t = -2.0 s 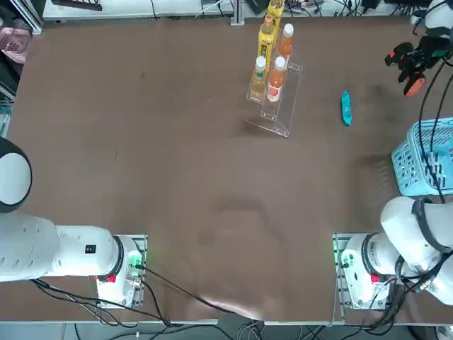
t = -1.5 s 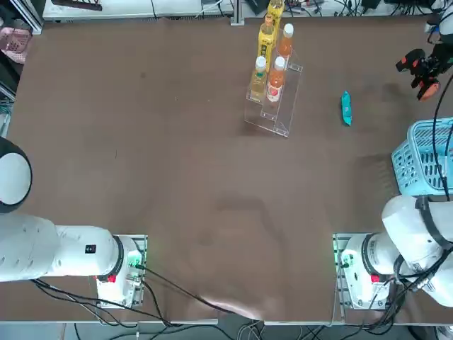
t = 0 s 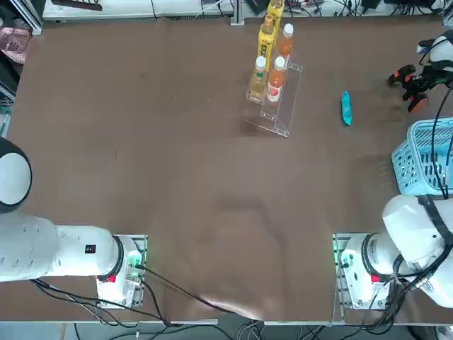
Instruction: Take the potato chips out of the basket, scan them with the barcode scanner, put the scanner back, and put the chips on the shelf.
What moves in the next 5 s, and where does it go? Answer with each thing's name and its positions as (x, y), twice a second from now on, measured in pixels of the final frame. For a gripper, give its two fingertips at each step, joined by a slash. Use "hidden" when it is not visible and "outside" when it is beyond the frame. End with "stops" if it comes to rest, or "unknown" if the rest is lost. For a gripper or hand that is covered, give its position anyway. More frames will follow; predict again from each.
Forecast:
right gripper: (404, 98)/(413, 97) (403, 99)/(412, 98) (403, 100)/(412, 98) (402, 100)/(413, 99) (401, 100)/(415, 99) (400, 99)/(417, 98) (400, 90)/(419, 91) (397, 76)/(416, 78) (375, 75)/(394, 75) (350, 77)/(370, 77) (340, 79)/(360, 78)

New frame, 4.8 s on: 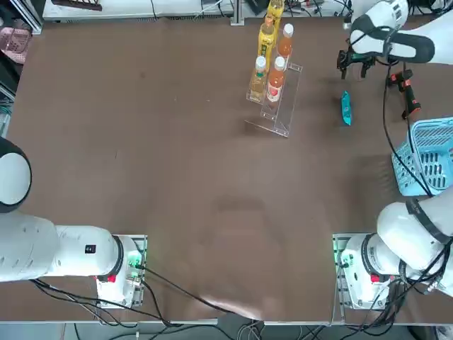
right gripper: (343, 78)/(363, 77) (338, 81)/(357, 79) (338, 81)/(357, 79) (336, 83)/(355, 81) (336, 88)/(355, 86) (334, 96)/(353, 95) (337, 101)/(356, 101) (337, 105)/(356, 105) (337, 108)/(356, 107) (339, 109)/(355, 109) (340, 112)/(354, 111)

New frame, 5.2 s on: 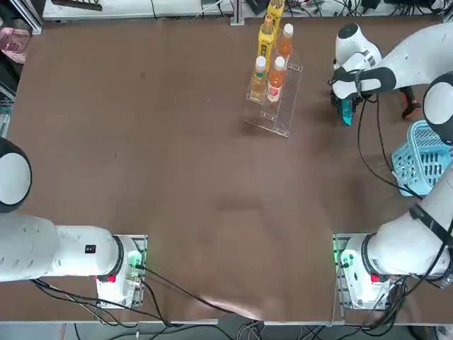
teal potato chips packet: (346, 108) (346, 108) (345, 105) (339, 100) (327, 93) (314, 87) (302, 86) (296, 91) (293, 94) (292, 96) (292, 97)
right gripper: (340, 113)/(354, 112) (340, 113)/(352, 112) (339, 109)/(351, 109) (333, 103)/(346, 103) (321, 95)/(333, 97) (306, 87)/(319, 91) (295, 86)/(307, 90) (288, 90)/(300, 95) (287, 94)/(298, 99) stops

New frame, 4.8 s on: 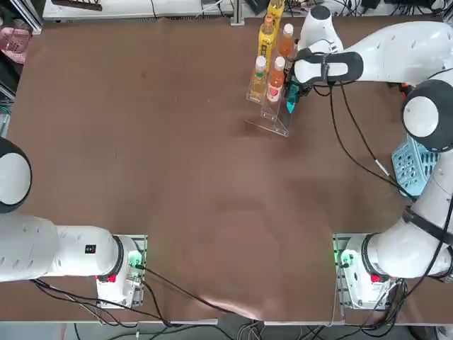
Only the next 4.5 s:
right gripper: (285, 97)/(297, 102) (285, 97)/(297, 102) (285, 94)/(301, 102) (285, 91)/(303, 100) (297, 78)/(315, 85) (320, 59)/(339, 63) (347, 37)/(369, 39) (379, 18)/(403, 17) outside outside

